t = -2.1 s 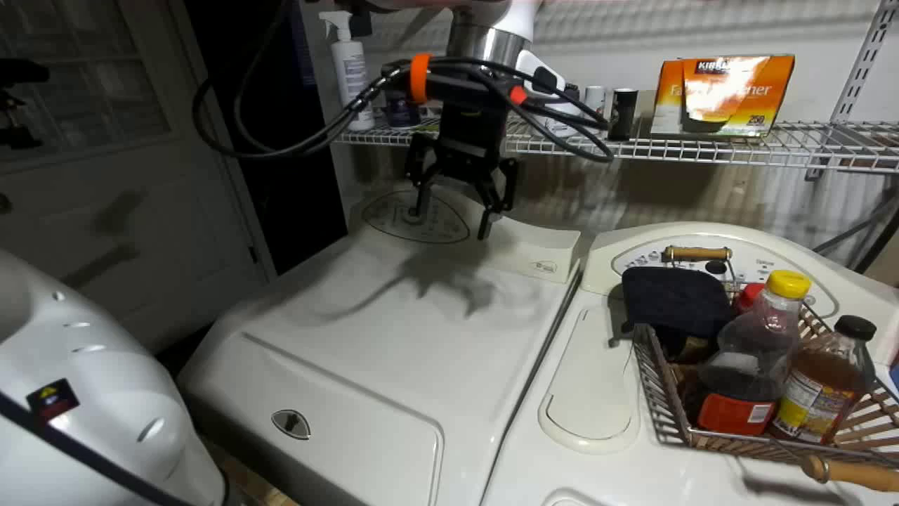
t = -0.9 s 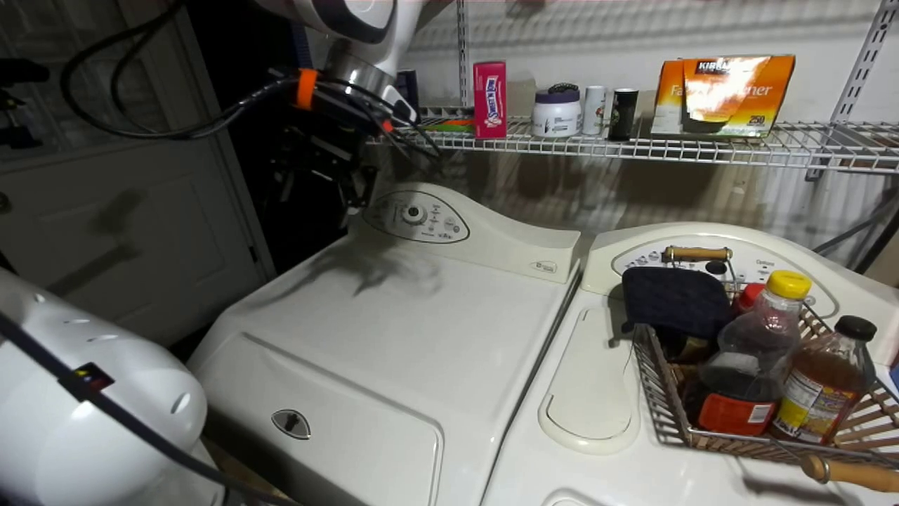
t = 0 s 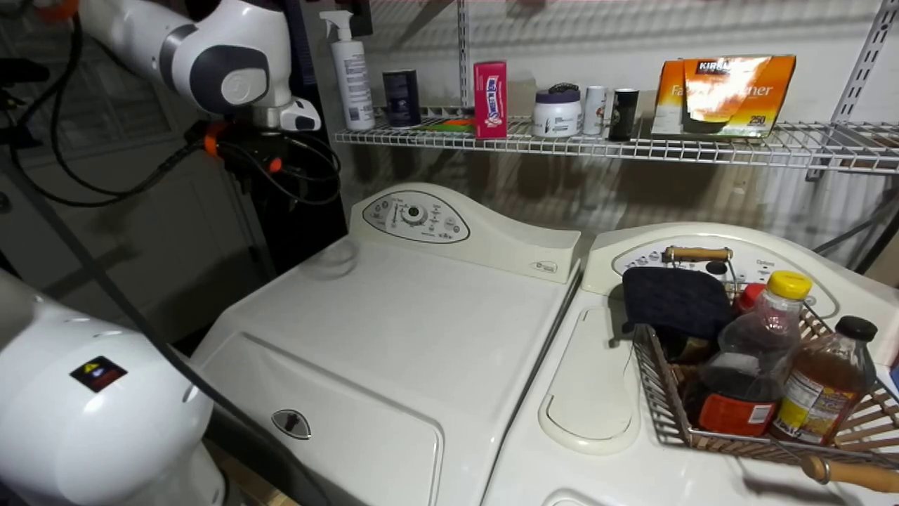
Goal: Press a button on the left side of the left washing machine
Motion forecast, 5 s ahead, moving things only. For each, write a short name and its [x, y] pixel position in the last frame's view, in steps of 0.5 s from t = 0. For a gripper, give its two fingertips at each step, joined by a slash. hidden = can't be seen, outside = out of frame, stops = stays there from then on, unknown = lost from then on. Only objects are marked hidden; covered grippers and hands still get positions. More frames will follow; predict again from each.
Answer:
gripper: [292, 208]/[252, 192] [308, 228]/[274, 214] [308, 226]/[274, 212] [301, 227]/[269, 213] [325, 227]/[306, 217] [347, 217]/[343, 215] [359, 216]/[359, 216] [364, 217]/[364, 217] stops

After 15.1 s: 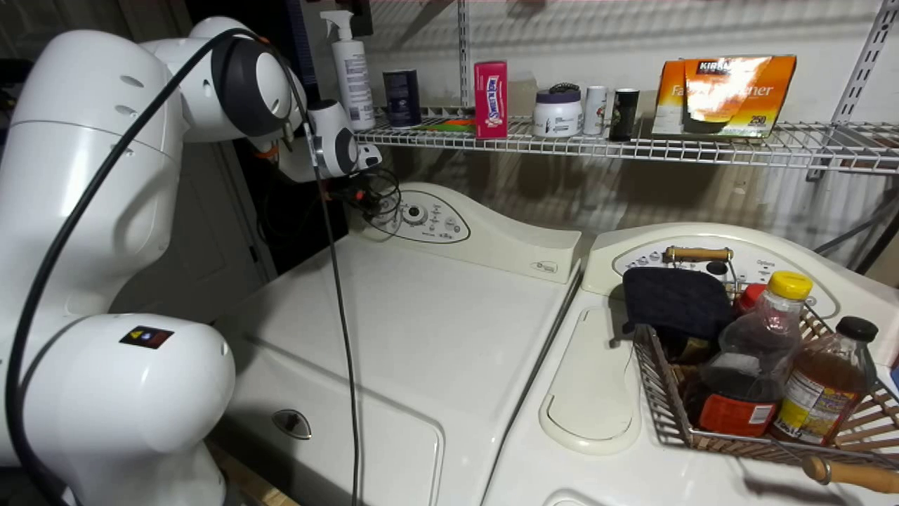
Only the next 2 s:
gripper: [371, 216]/[371, 216] [374, 220]/[374, 220] [354, 220]/[350, 219] [323, 199]/[306, 196] [308, 166]/[283, 160]

